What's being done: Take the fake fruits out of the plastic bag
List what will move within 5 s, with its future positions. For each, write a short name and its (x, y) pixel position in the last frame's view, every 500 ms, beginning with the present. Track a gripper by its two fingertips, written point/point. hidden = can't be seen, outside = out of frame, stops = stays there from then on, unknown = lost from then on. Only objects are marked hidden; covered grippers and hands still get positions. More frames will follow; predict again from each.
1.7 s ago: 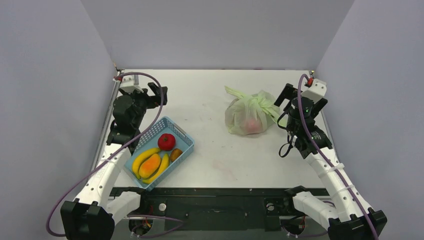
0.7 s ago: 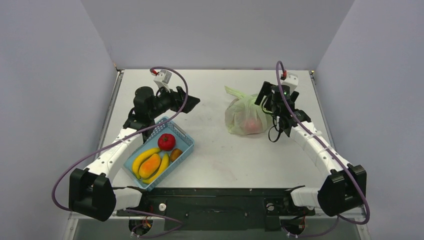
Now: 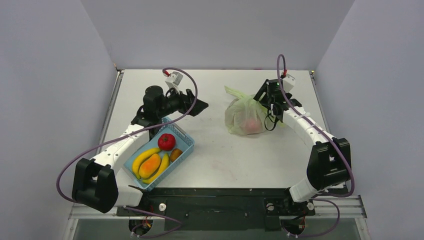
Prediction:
pale green plastic bag: (251, 113) (248, 118) (245, 125) (241, 136) (240, 136) (243, 137) (243, 138) (242, 140) (241, 141) (254, 137) (257, 136)
bunch of red lychees: (251, 125) (247, 131) (244, 135) hidden (231, 145) (231, 145) (231, 147) (236, 153) (240, 154) (246, 146) (247, 144)
robot's left gripper: (196, 100)/(208, 104) (207, 107)/(219, 114) (209, 109)/(222, 117) (217, 123)/(231, 139) (212, 131)/(228, 141) (228, 115)/(241, 126) (232, 130)/(237, 134) (240, 139)/(241, 139) (243, 139)/(243, 140) (235, 128)/(236, 128) (235, 128)/(235, 128)
robot's right gripper: (259, 97)/(272, 105) (262, 109)/(263, 110) (252, 127)/(253, 128) (239, 140)/(240, 140) (241, 150)/(243, 150) (247, 141)/(257, 143) (250, 139)/(259, 142) (249, 139)/(258, 144) (247, 138)/(250, 140) (280, 127)/(281, 128) (287, 131)/(288, 132)

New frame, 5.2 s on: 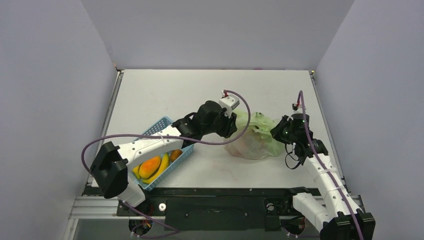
pale green plastic bag: (254, 136) (237, 141) (234, 144) (239, 143) (244, 142) (245, 142) (243, 141) (243, 141) (249, 137) (251, 133) (248, 135)
bunch of red lychees: (246, 145) (225, 147) (219, 148) (223, 150) (231, 151) (236, 152) (236, 152) (236, 152) (239, 151) stops
robot's left gripper: (231, 125)/(236, 129) (229, 112)/(237, 119) (227, 122)/(240, 136) (232, 129)/(235, 131) (235, 124)/(236, 125) (231, 120)/(232, 120) (231, 120)/(232, 121) (231, 120)/(232, 121) (234, 120)/(235, 120) (227, 115)/(237, 122) (231, 106)/(247, 116)
robot's right gripper: (272, 131)/(273, 131) (251, 138)/(252, 138) (251, 139)/(252, 139) (259, 137)/(261, 137) (284, 133)/(286, 134) (274, 128)/(285, 131) (254, 142)/(264, 147) (262, 141)/(272, 145) (284, 127)/(285, 127) (277, 132)/(278, 133) (272, 133)/(273, 134)

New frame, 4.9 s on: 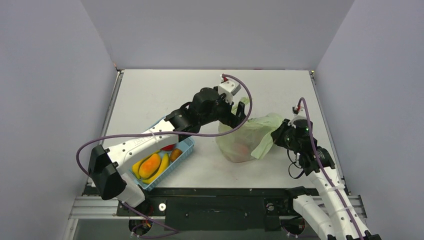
pale green plastic bag: (248, 135) (246, 138) (246, 138) (249, 135) (250, 134) (250, 119) (264, 82) (254, 98) (251, 108) stops
green apple: hidden hidden hidden hidden hidden (267, 138) (282, 107) hidden (282, 115) stops
bunch of red lychees: (240, 149) (240, 149) (240, 149) (240, 148) (240, 148) (238, 134) (256, 95) (253, 95) (250, 99) stops
robot's left gripper: (231, 107)/(247, 118) (234, 105)/(252, 114) (232, 102)/(246, 109) (239, 106)/(239, 106) (241, 104)/(242, 105) (232, 79)/(233, 79) (237, 33)/(238, 33) (224, 91)/(225, 91) (208, 96)/(213, 96) (209, 98)/(217, 100) (205, 95)/(215, 97)
robot's right gripper: (272, 133)/(273, 134) (270, 135)/(271, 135) (268, 136)/(274, 137) (263, 144)/(276, 150) (254, 154)/(262, 160) (271, 115)/(272, 116) (302, 64)/(303, 65) (266, 123)/(268, 123) (253, 147)/(255, 147) (250, 150)/(252, 150) (249, 152)/(252, 152)

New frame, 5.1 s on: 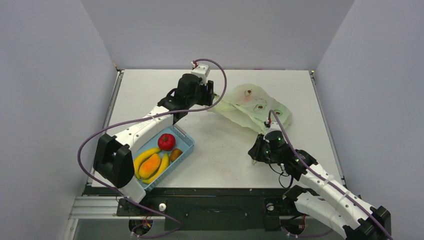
pale green plastic bag: (252, 108) (251, 109) (250, 114) (249, 115) (248, 117) (248, 119) (247, 118) stops
green apple: (282, 115) (282, 115) (280, 116) hidden hidden (278, 116) (278, 115) hidden hidden hidden (258, 127)
bunch of red lychees: (250, 99) (250, 99) (250, 101) hidden hidden hidden hidden (244, 111) (245, 112) (247, 114) (250, 118)
robot's left gripper: (203, 93)/(213, 96) (207, 92)/(210, 93) (197, 106)/(198, 106) (196, 100)/(197, 100) (198, 99)/(198, 99) (199, 103)/(199, 103) (198, 99)/(202, 98) (183, 109)/(198, 107) (206, 140)/(218, 140) (226, 134)/(237, 123) (236, 135)/(238, 134)
robot's right gripper: (249, 152)/(251, 153) (249, 153)/(251, 153) (248, 170)/(250, 171) (243, 149)/(256, 151) (247, 122)/(265, 119) (246, 125)/(259, 119) (261, 122)/(262, 121) (263, 118)/(264, 118) (260, 117)/(261, 117) (258, 117)/(260, 117) (266, 114)/(267, 114)

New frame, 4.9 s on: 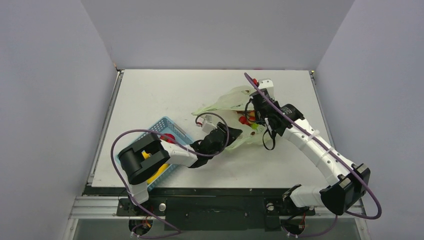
pale green plastic bag: (242, 119) (253, 120) (252, 122) (250, 123) (251, 123) (251, 123) (249, 122) (253, 129) (251, 125) (249, 128) (248, 133)
green apple: (258, 127) hidden (256, 133) hidden hidden hidden (257, 135) stops
robot's left gripper: (237, 134)/(241, 130) (224, 150)/(225, 150) (223, 148)/(234, 148) (222, 144)/(234, 147) (215, 139)/(227, 141) (215, 139)/(227, 139) (228, 130)/(239, 128) (224, 124)/(236, 123) (231, 130)/(242, 130) (234, 134)/(245, 136) (251, 141)/(261, 145)
robot's right gripper: (263, 115)/(264, 115) (291, 103)/(293, 103) (272, 120)/(288, 119) (244, 129)/(258, 132) (238, 126)/(249, 131) (235, 128)/(238, 128) (251, 147)/(252, 147) (262, 170)/(266, 172) (262, 143)/(282, 147) (267, 137)/(284, 140) (276, 157)/(278, 157)

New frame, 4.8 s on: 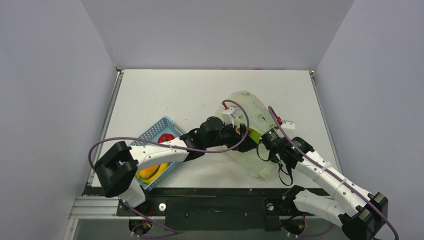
green apple: (256, 136) (259, 135) (261, 135) (262, 134) (261, 132) (258, 127) (235, 142) (182, 142) hidden hidden (164, 149)
robot's left gripper: (246, 141)/(257, 145) (250, 138)/(261, 142) (248, 134)/(261, 137) (248, 131)/(265, 134) (252, 135)/(265, 137) (253, 130)/(267, 134) (232, 144)/(245, 149) (170, 144)/(186, 146) (151, 145)/(169, 141) (152, 148)/(169, 143) (148, 147)/(169, 140)
robot's right gripper: (277, 156)/(278, 156) (276, 151)/(277, 152) (276, 149)/(278, 149) (276, 147)/(278, 148) (275, 147)/(277, 147) (278, 150)/(279, 150) stops

